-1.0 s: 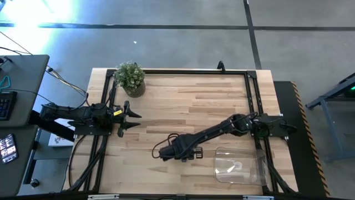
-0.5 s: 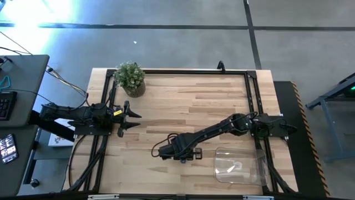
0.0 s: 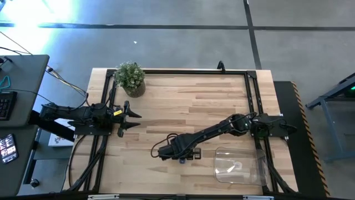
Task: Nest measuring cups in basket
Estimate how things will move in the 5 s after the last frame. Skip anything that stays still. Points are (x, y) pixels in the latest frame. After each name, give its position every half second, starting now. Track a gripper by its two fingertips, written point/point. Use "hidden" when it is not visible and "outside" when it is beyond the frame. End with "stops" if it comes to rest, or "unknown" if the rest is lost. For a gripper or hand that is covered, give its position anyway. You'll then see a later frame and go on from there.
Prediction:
stack of colorful measuring cups: (183, 149) (183, 149) (183, 149) hidden hidden (194, 141) (206, 141) (229, 148) (236, 160) (234, 166) (235, 169)
robot's right gripper: (179, 157)/(186, 157) (180, 156)/(185, 157) (180, 155)/(184, 155) (180, 157)/(185, 157) (181, 157)/(186, 157) (189, 154)/(194, 153) (203, 154)/(208, 153) (228, 159)/(233, 157) (239, 173)/(243, 171) (239, 173)/(242, 170) (241, 176)/(244, 172)

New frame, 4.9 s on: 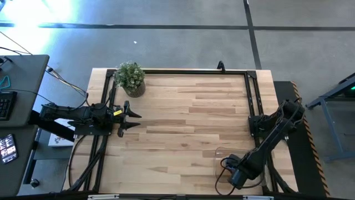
robot's right gripper: (241, 176)/(244, 172) (240, 178)/(244, 171) (227, 167)/(232, 161) (200, 130)/(205, 123) (187, 112)/(190, 104) (217, 107)/(218, 99) (227, 111)/(228, 103) (222, 116)/(223, 109) stops

